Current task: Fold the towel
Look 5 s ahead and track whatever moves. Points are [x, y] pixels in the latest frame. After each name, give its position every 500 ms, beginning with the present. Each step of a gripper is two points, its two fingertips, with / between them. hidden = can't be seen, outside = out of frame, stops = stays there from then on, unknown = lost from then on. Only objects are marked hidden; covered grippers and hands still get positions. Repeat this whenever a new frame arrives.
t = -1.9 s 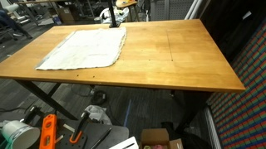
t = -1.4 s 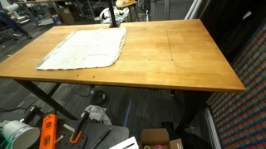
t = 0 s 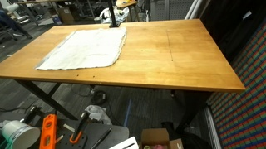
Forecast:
white towel: [86, 49] [86, 49] [86, 49] [86, 49] [86, 49] [86, 49] [86, 49] [86, 49] [84, 48] [82, 48] [80, 48]
gripper: outside [36, 13]/[20, 12] [71, 31]/[55, 28] [91, 42]/[75, 38] [101, 50]/[85, 46] [111, 56]/[97, 50] [118, 60]/[104, 53] [116, 60]/[103, 54] [109, 60]/[104, 57] [102, 56]/[101, 55] [95, 48]/[95, 48]

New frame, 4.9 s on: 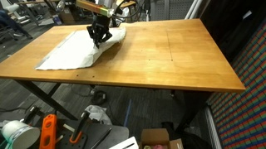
white towel: [81, 48] [78, 48] [75, 48] [73, 48] [72, 48] [71, 48] stops
gripper: [97, 50]/[96, 50] [88, 41]/[88, 41] [77, 40]/[77, 40] [68, 42]/[67, 42] [60, 42]/[60, 42] [58, 43]/[58, 44] [56, 48]/[56, 48] [50, 48]/[49, 49] [46, 49]/[45, 49] [45, 49]/[43, 51] [43, 41]/[34, 46]

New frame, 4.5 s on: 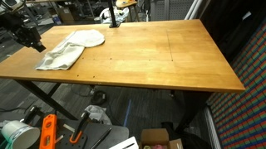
gripper: [45, 49]/[42, 51] [43, 39]/[33, 44] [66, 22]/[52, 23] [87, 31]/[76, 27] [99, 38]/[90, 31] [103, 42]/[95, 35] [102, 43]/[98, 39] [99, 41]/[99, 40] [95, 36]/[94, 35] [88, 27]/[88, 26] [77, 24]/[77, 23]

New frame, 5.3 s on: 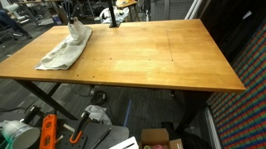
gripper: [72, 24]/[71, 23] [65, 26]/[64, 26] [61, 26]/[60, 25] [64, 24]/[64, 23] [67, 24]/[67, 24] [67, 24]/[66, 23] [64, 24]/[64, 24] [62, 24]/[60, 23] [58, 17]/[53, 13] [56, 22]/[47, 19] [50, 28]/[39, 30]

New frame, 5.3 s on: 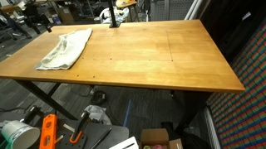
gripper: [50, 32]/[40, 34] [57, 35]/[47, 37] [62, 34]/[53, 36] [65, 36]/[61, 37] [68, 35]/[67, 35] [70, 30]/[69, 30] [67, 32]/[64, 31] [64, 33]/[56, 32] [67, 38]/[60, 38] [68, 37]/[65, 37] [68, 35]/[68, 35]

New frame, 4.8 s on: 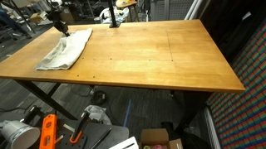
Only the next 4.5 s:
gripper: [69, 36]/[68, 36] [67, 33]/[66, 33] [68, 30]/[67, 30] [74, 28]/[74, 27] [77, 30]/[76, 27] [71, 18]/[65, 14] [76, 26]/[67, 25] [82, 36]/[73, 35] [85, 40]/[77, 38] [91, 39]/[84, 36]

